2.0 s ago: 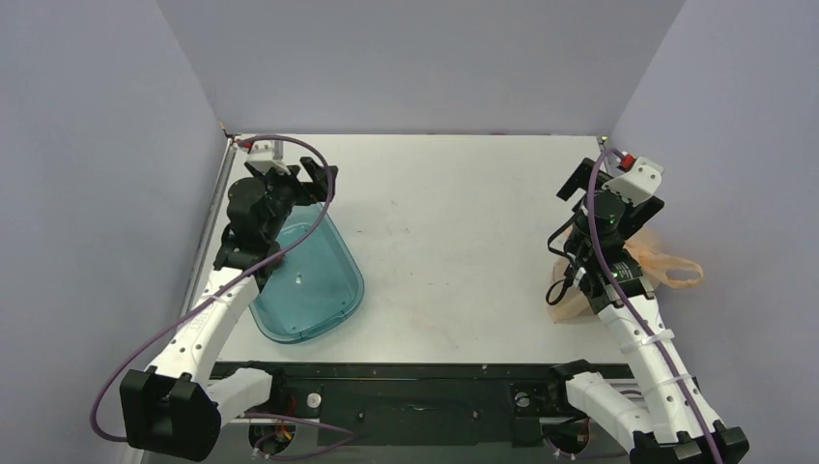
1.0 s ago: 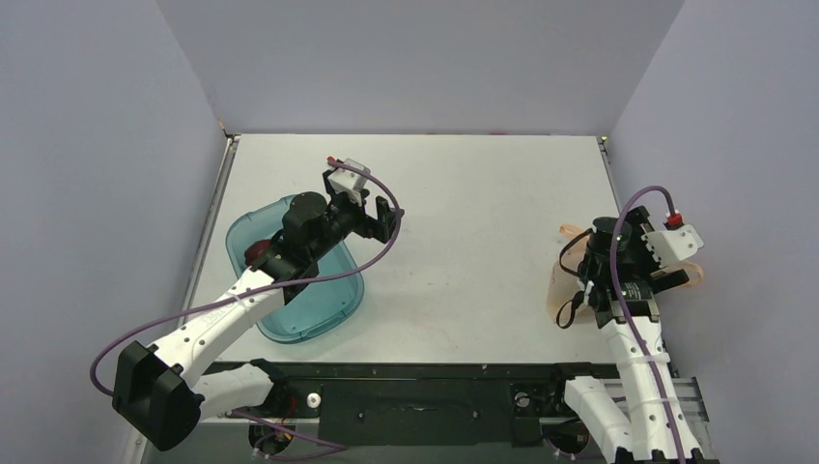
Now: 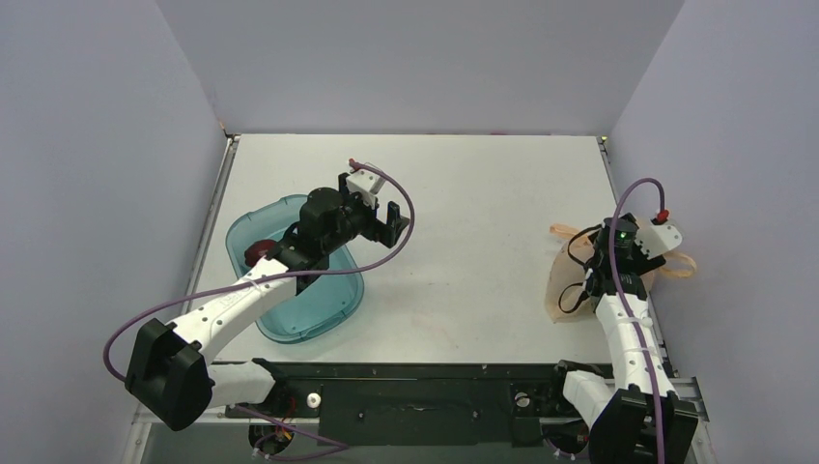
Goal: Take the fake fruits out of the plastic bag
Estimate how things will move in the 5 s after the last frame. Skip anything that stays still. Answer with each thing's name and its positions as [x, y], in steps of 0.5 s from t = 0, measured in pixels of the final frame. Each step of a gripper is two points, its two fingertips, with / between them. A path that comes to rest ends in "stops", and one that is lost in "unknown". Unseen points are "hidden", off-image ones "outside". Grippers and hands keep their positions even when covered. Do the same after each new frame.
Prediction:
peach plastic bag with banana print: [604, 273] [587, 259] [501, 250] [451, 260] [450, 261] [448, 261] stops
robot's left gripper: [377, 199]/[409, 219] [378, 200]/[409, 220] [378, 197]/[407, 218] [387, 201]/[413, 221] [410, 222]/[430, 244] [421, 238]/[423, 239] [421, 238]/[422, 240] [422, 238]/[423, 239] [421, 234]/[422, 235] [418, 226]/[419, 227] [419, 224]/[420, 225]
robot's right gripper: [612, 237]/[629, 260] [585, 234]/[588, 237] [489, 226]/[492, 226] [438, 254]/[439, 252] [435, 260]/[438, 256] [445, 255]/[454, 247] [441, 259]/[458, 244] [438, 252]/[447, 243] [442, 245]/[444, 243] [472, 251]/[474, 251] [488, 250]/[491, 251]

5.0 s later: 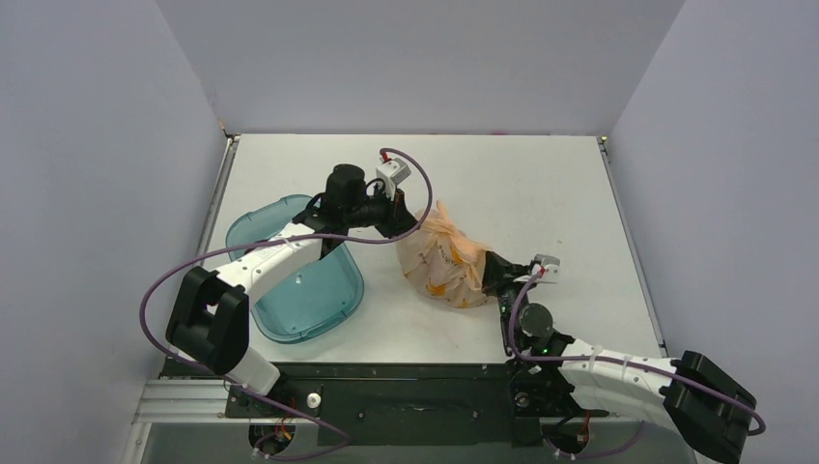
robot's left gripper: [419, 224]/[420, 225] [417, 223]/[419, 224] [417, 223]/[418, 224] [417, 223]/[418, 224] [416, 223]/[417, 224] [412, 220]/[413, 221] [393, 203]/[410, 219] [436, 200]/[440, 232] [445, 219]/[444, 236] [440, 215]/[441, 217] [416, 229]/[417, 230]
robot's right gripper: [489, 250]/[491, 251] [453, 222]/[487, 207] [449, 248]/[462, 228] [446, 256]/[458, 234] [460, 243]/[461, 241] [484, 253]/[486, 252] [485, 247]/[487, 246] [477, 247]/[479, 246] [478, 248]/[480, 247] [487, 245]/[490, 244] [507, 254]/[509, 254]

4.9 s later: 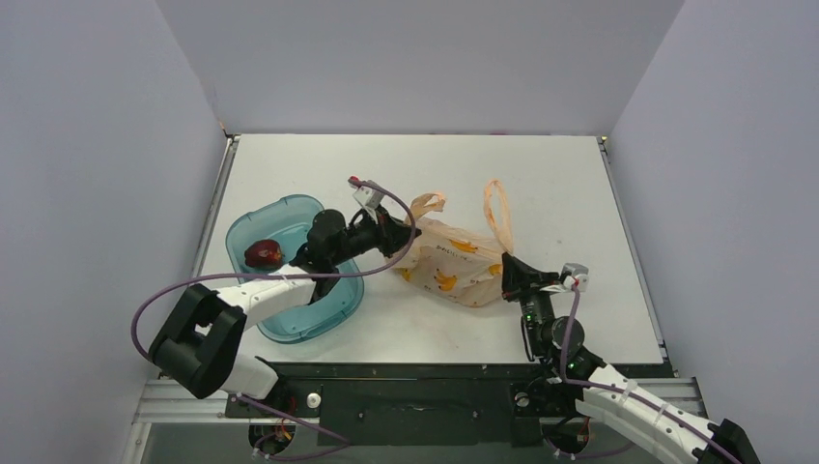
peach plastic bag with banana print: [452, 258] [449, 255] [447, 253] [447, 253] [447, 254] [447, 255] [445, 213] [468, 179] [479, 186] [475, 211] [474, 211]
robot's left gripper: [418, 227]/[419, 228] [406, 220]/[408, 221] [377, 197]/[392, 197] [401, 220]/[426, 219] [394, 200]/[419, 192] [406, 191]/[408, 191] [416, 134]/[417, 133] [462, 86]/[463, 86] [446, 144]/[447, 143] [420, 153]/[422, 150] [391, 187]/[405, 179]
robot's right gripper: [506, 253]/[508, 253] [506, 257]/[508, 257] [486, 234]/[520, 235] [493, 206]/[537, 214] [483, 201]/[523, 214] [501, 209]/[504, 210] [506, 189]/[507, 190] [521, 165]/[523, 165] [466, 241]/[467, 240] [462, 283]/[464, 282] [478, 279]/[480, 279]

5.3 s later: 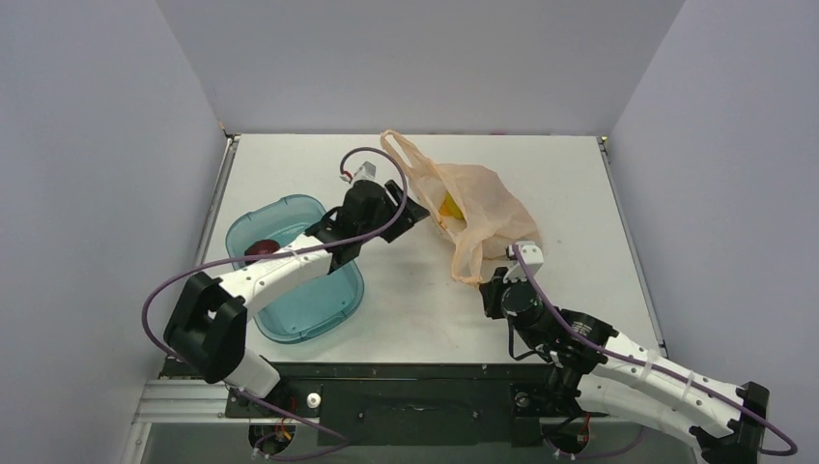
robot's left gripper: [412, 223]/[426, 212] [438, 225]/[442, 219] [440, 224]/[441, 222] [442, 220]/[443, 218] [441, 222]/[442, 220] [434, 222]/[435, 221] [417, 212]/[418, 211] [418, 227]/[420, 222] [399, 224]/[410, 218] [389, 188]/[411, 183] [402, 171]/[410, 167]
robot's right gripper: [481, 286]/[483, 286] [480, 288]/[484, 288] [471, 262]/[507, 252] [454, 190]/[502, 172] [455, 206]/[491, 187] [479, 216]/[484, 214] [497, 193]/[499, 194] [489, 201]/[489, 202] [488, 208]/[521, 218] [446, 218]/[483, 234] [447, 231]/[471, 242]

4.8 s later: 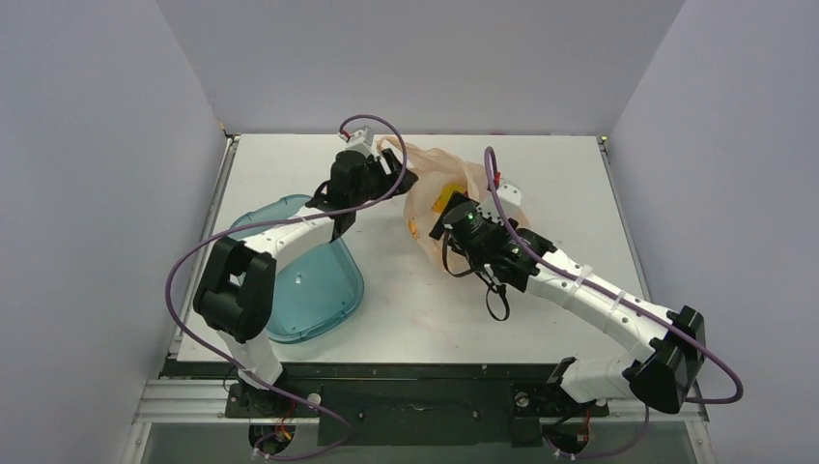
peach plastic bag with banana print: [462, 209] [460, 209] [462, 225] stops
bunch of red lychees: hidden [471, 215] hidden [467, 228] [465, 229] [460, 232] [459, 233] [458, 234] [457, 236] stops
robot's left gripper: [396, 182]/[415, 177] [396, 163]/[397, 162] [391, 176]/[391, 175] [369, 201]/[377, 196] [361, 240]/[382, 243] [420, 233]/[442, 243] [449, 208]/[468, 214] [441, 218]/[459, 212] [448, 213]/[464, 204] [452, 214]/[454, 213] [443, 216]/[444, 215]
robot's right gripper: [441, 224]/[476, 241] [473, 240]/[475, 241] [485, 284]/[487, 284] [472, 264]/[474, 264] [471, 271]/[473, 271] [474, 272]/[475, 272] [474, 272]/[476, 272] [474, 272]/[476, 272] [472, 273]/[474, 273] [476, 271]/[478, 271] [487, 267]/[489, 266]

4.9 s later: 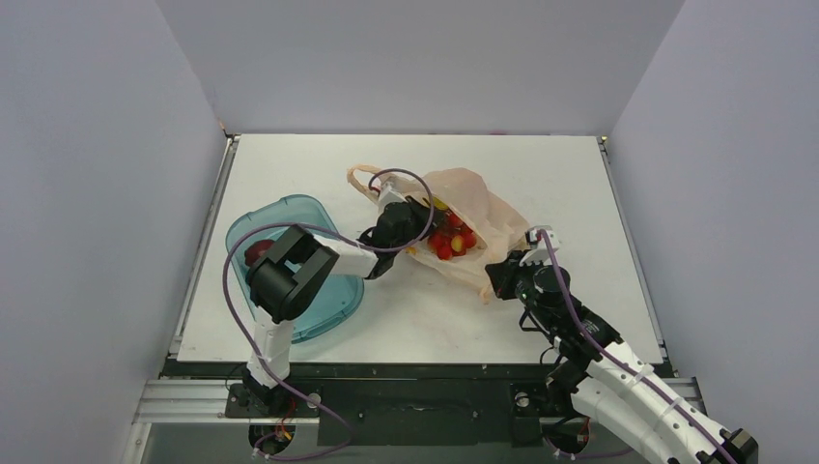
bunch of red lychees: [450, 236] [453, 236] [447, 242] [406, 272] [334, 269] [305, 258] [304, 255] [303, 253] hidden [303, 253] [303, 253]
robot's left gripper: [442, 215]/[443, 214] [450, 208]/[452, 206] [439, 213]/[440, 211] [421, 252]/[422, 251] [309, 246]/[311, 244] [291, 238]/[293, 236] [292, 235]/[303, 228] [270, 233]/[287, 224] [360, 254]/[374, 252] [418, 250]/[433, 253] [428, 224]/[445, 227]
robot's right gripper: [486, 267]/[488, 266] [486, 267]/[487, 267] [492, 262]/[494, 262] [494, 258]/[496, 258] [497, 256]/[499, 256] [495, 256]/[497, 256] [493, 257]/[495, 256] [490, 258]/[492, 258] [472, 291]/[474, 291] [469, 280]/[471, 280] [468, 272]/[470, 272]

